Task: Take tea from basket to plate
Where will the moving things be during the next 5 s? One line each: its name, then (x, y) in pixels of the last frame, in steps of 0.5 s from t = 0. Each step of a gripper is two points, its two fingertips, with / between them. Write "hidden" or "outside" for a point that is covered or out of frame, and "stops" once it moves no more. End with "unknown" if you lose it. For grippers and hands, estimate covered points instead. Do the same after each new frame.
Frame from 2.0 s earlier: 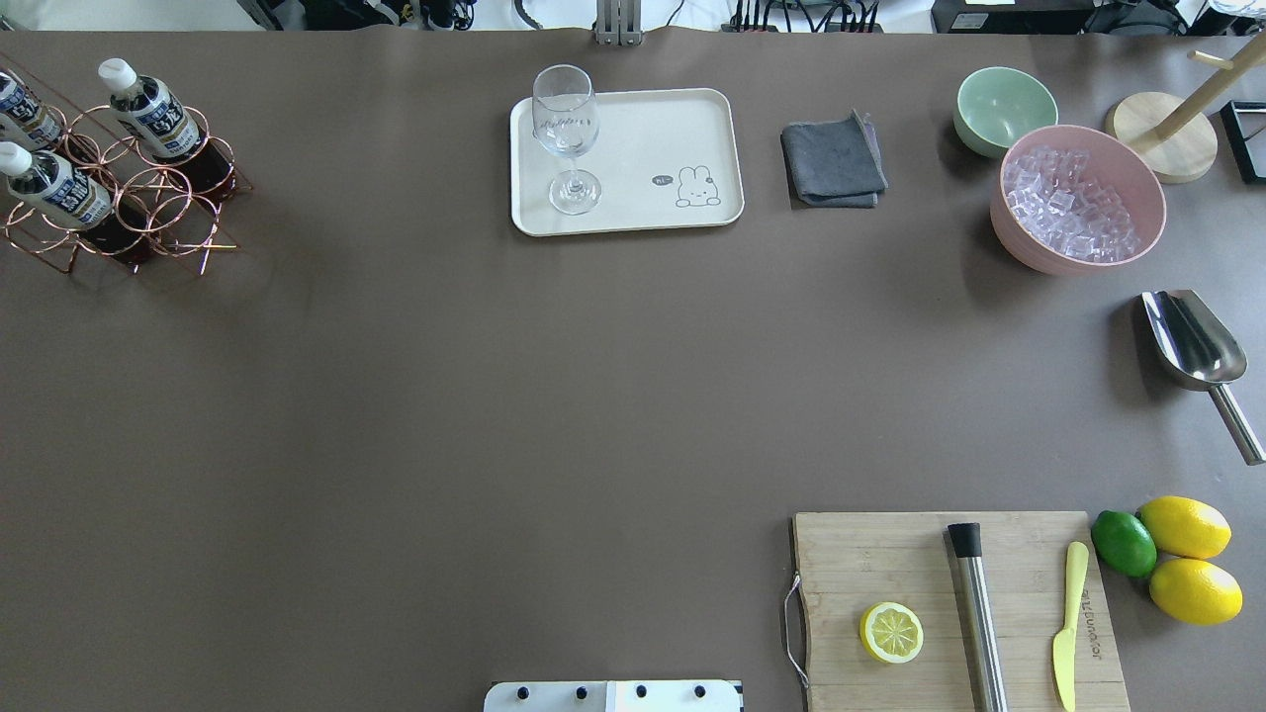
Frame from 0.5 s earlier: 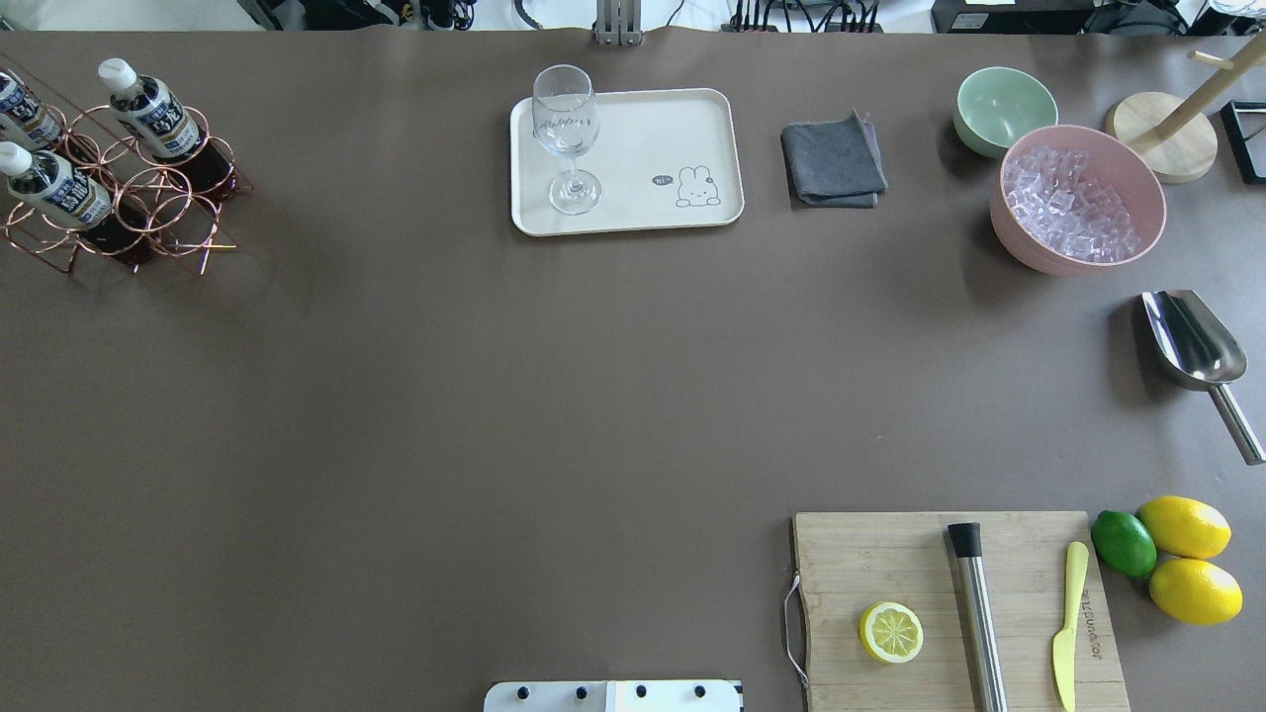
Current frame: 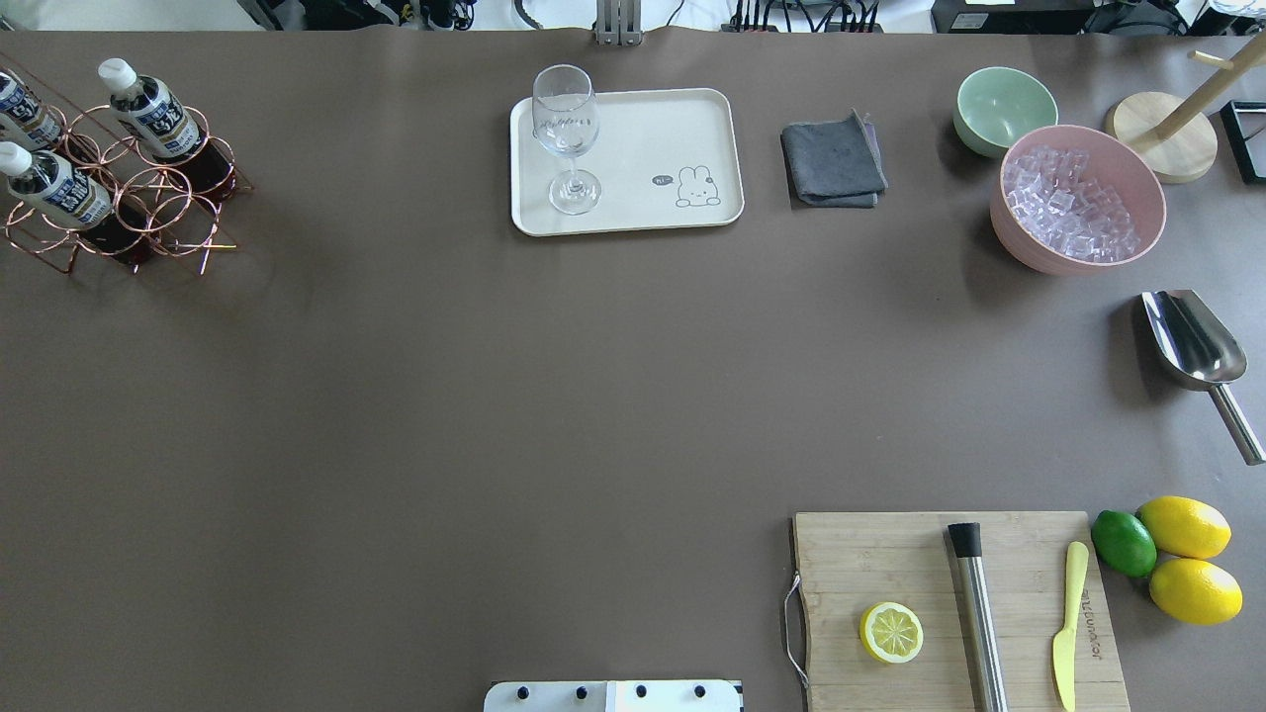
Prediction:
copper wire bottle basket: (115, 184) (103, 182) (91, 181) (114, 186) (167, 196) (220, 206) (295, 254) (376, 310) (456, 366) (525, 379) (591, 383)
tea bottle with white cap: (166, 129) (154, 128) (142, 127) (172, 133) (237, 146) (303, 158) (382, 204) (464, 258) (547, 313) (609, 322) (667, 322)
tea bottle with white cap: (77, 204) (65, 201) (53, 199) (81, 203) (142, 213) (203, 224) (282, 272) (366, 330) (450, 387) (521, 402) (589, 407)
tea bottle with white cap: (34, 123) (23, 126) (13, 129) (36, 132) (89, 134) (141, 136) (216, 186) (295, 246) (375, 305) (441, 323) (503, 332)
robot's left gripper: outside outside outside outside (35, 24)/(32, 46) (156, 70)/(150, 94) (277, 129)/(272, 154) (409, 213)/(406, 239) (493, 248)/(494, 273) (523, 260)/(527, 283) (567, 302)/(571, 325)
robot's right gripper: outside outside outside outside outside outside (1224, 165)/outside (1120, 170)/(1183, 150) (1068, 166)/(1123, 134) (960, 160)/(1007, 122) (880, 215)/(915, 163)

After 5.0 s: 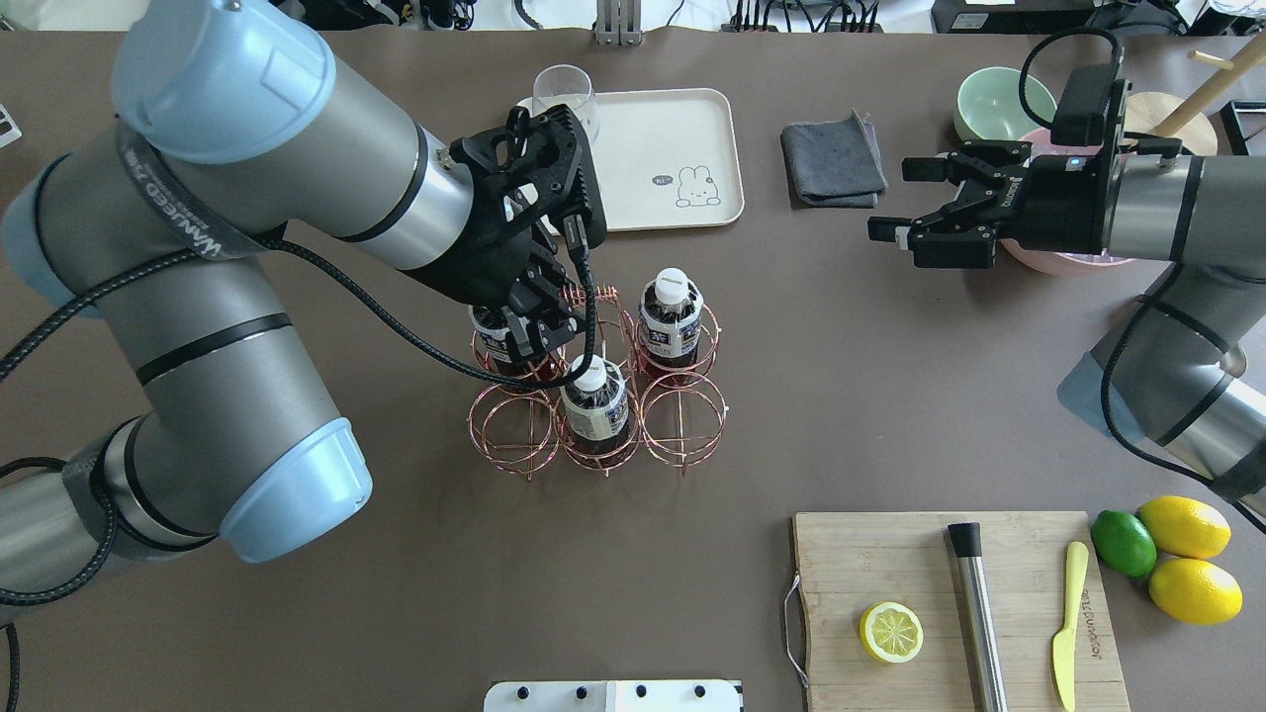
tea bottle with white cap: (672, 322) (675, 324) (677, 326) (674, 324) (671, 321) (670, 320) (668, 318) (667, 316) (665, 314) (666, 291) (668, 251)
robot's left gripper: (572, 305)/(576, 327) (597, 318)/(601, 341) (597, 317)/(602, 340) (589, 302)/(593, 325) (585, 295)/(589, 318) (581, 288)/(586, 311) stops
robot's right gripper: (874, 220)/(908, 166) (836, 240)/(865, 175) (755, 259)/(787, 189) (685, 293)/(720, 221) (663, 304)/(700, 233) (663, 303)/(701, 233) (645, 300)/(685, 231) (638, 296)/(671, 240) (640, 280)/(655, 255) (620, 262)/(636, 236) (628, 205)/(646, 178)

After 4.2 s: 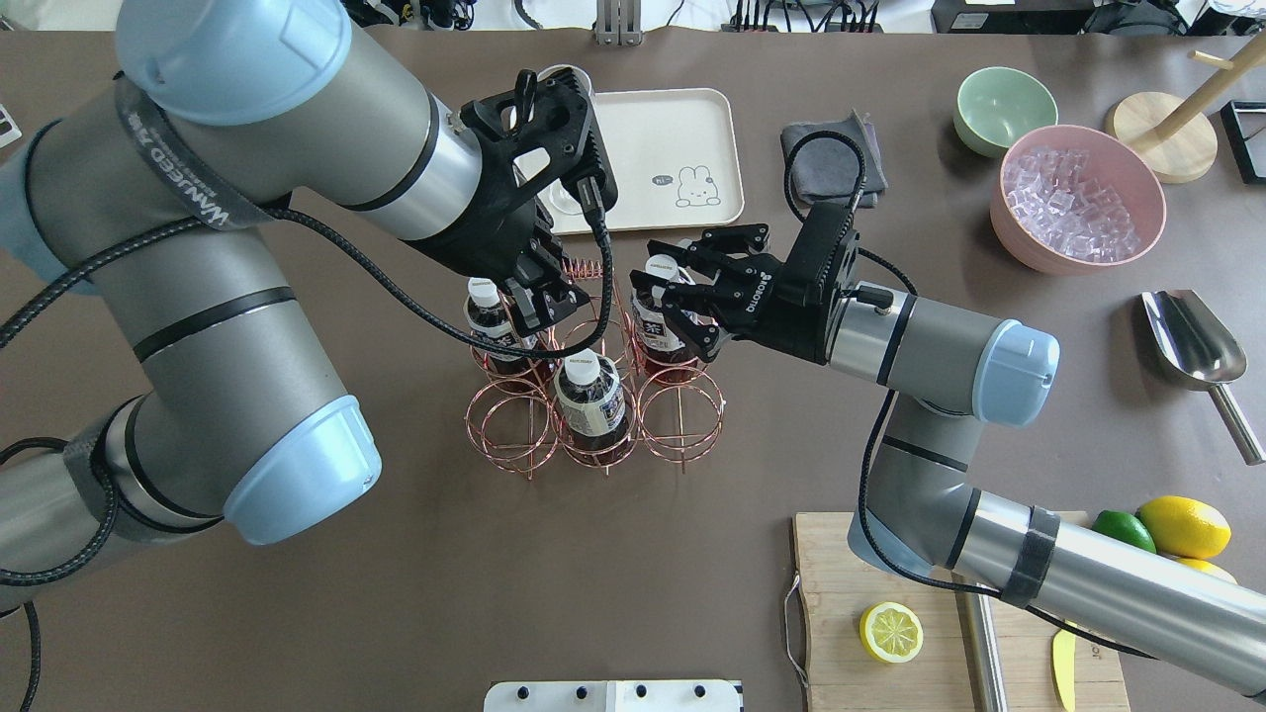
copper wire bottle basket: (595, 380) (596, 375) (597, 370) (597, 368) (597, 368) (597, 368) (597, 357) (562, 311) (455, 254) (269, 235) (185, 245)
tea bottle with white cap: (665, 312) (667, 273) (669, 234) (671, 212) (708, 151) (708, 110) (690, 76) (689, 60) (692, 69) (692, 86) (690, 91)
tea bottle with white cap: (591, 403) (594, 400) (596, 397) (597, 396) (597, 396) (597, 396) (596, 384) (556, 336) (451, 276) (258, 258) (171, 267)
tea bottle with white cap: (500, 328) (498, 328) (496, 328) (494, 328) (494, 328) (493, 327) (490, 321) (452, 283) (348, 226) (167, 198) (86, 198)
robot's left gripper: (575, 283)/(580, 306) (576, 282)/(582, 305) (576, 282)/(582, 305) (576, 283)/(581, 305) (574, 284)/(580, 306) (573, 283)/(579, 305) (558, 250)/(564, 273) (494, 180)/(500, 202) (307, 94)/(311, 116) (134, 87)/(135, 109) (11, 96)/(8, 118)
robot's right gripper: (635, 276)/(649, 251) (615, 242)/(632, 215) (638, 175)/(657, 148) (645, 129)/(665, 102) (682, 76)/(703, 51) (683, 24)/(706, 5) outside outside outside (685, 6)/outside (678, 3)/outside

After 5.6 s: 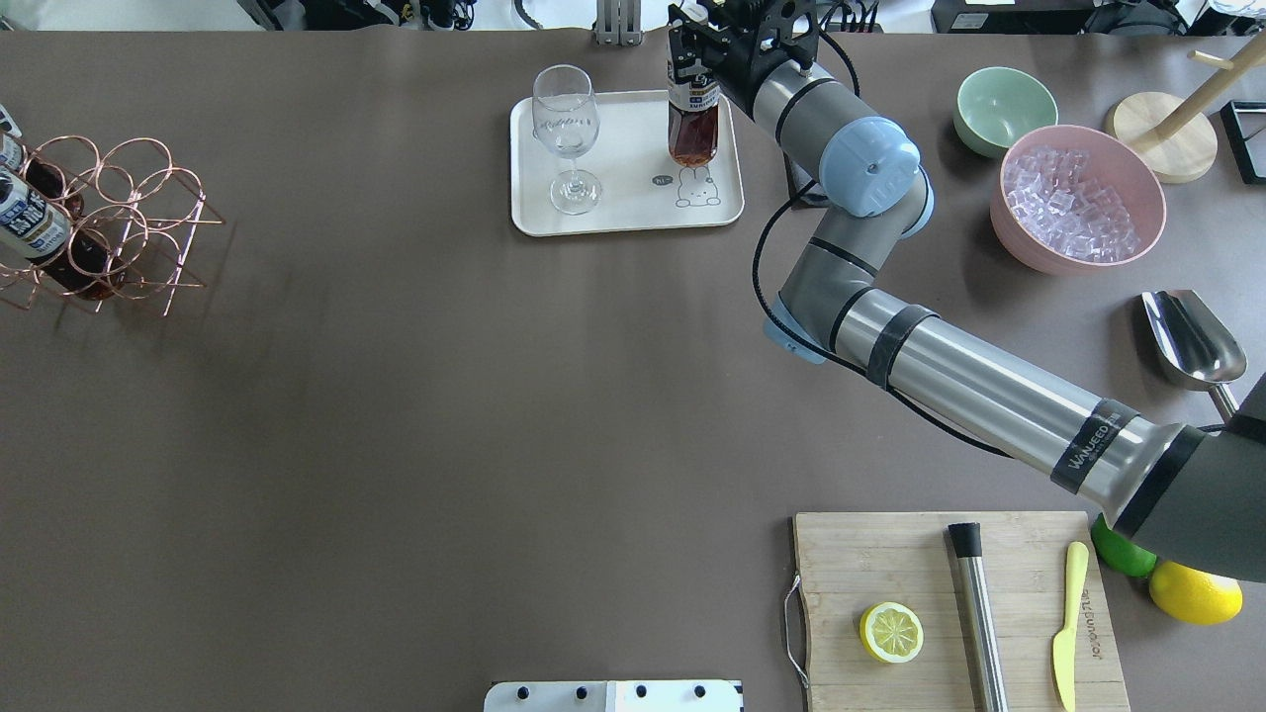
copper wire bottle basket: (87, 220) (62, 231) (55, 227) (58, 225) (67, 225) (81, 229) stops
tea bottle with white cap: (692, 99) (689, 108) (683, 117) (688, 123) stops
tea bottle with white cap: (42, 231) (23, 251) (18, 251) (21, 248) (28, 244) (36, 242) stops
tea bottle with white cap: (20, 174) (4, 198) hidden hidden hidden (8, 190) stops
robot's right gripper: (675, 17)/(699, 6) (669, 30)/(693, 19) (661, 39)/(686, 27) (643, 45)/(698, 19) (640, 42)/(704, 10) (640, 42)/(706, 6) (669, 57)/(735, 17) (715, 101)/(783, 59) (838, 135)/(914, 96) (1060, 101)/(1156, 78) outside

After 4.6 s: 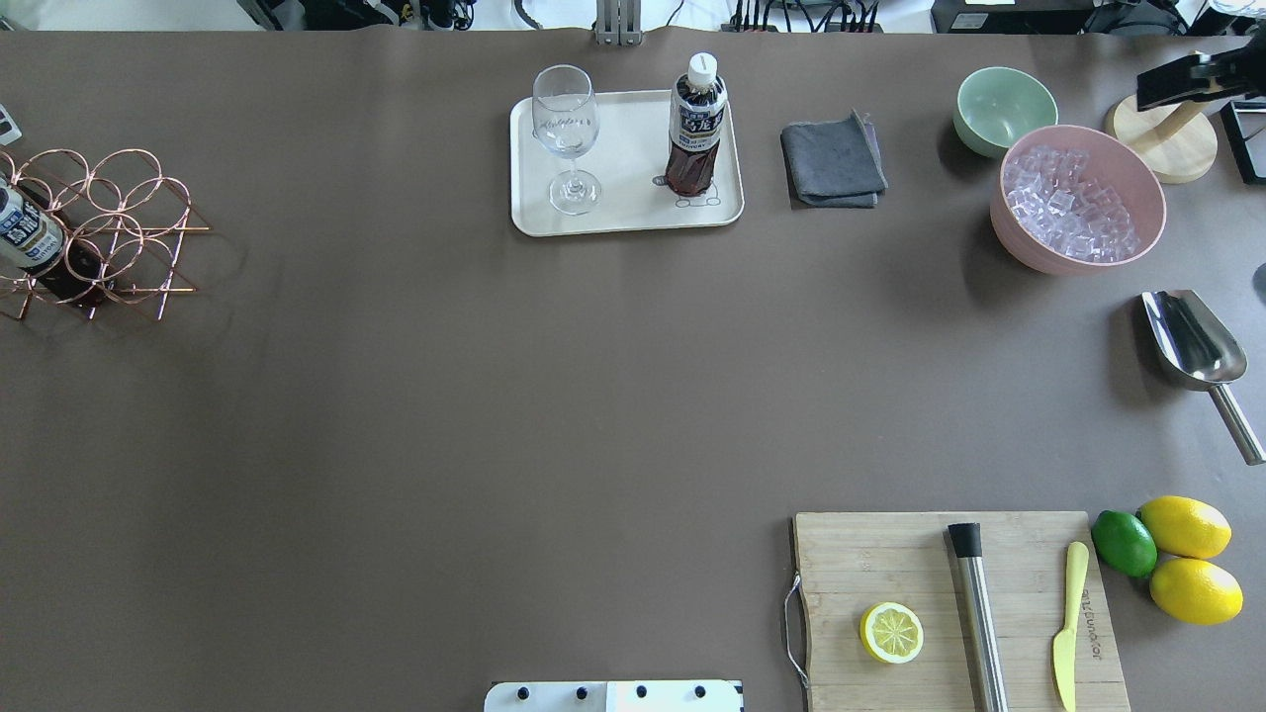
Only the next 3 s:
robot's right gripper: (1134, 101)/(1233, 88) outside outside outside outside outside outside

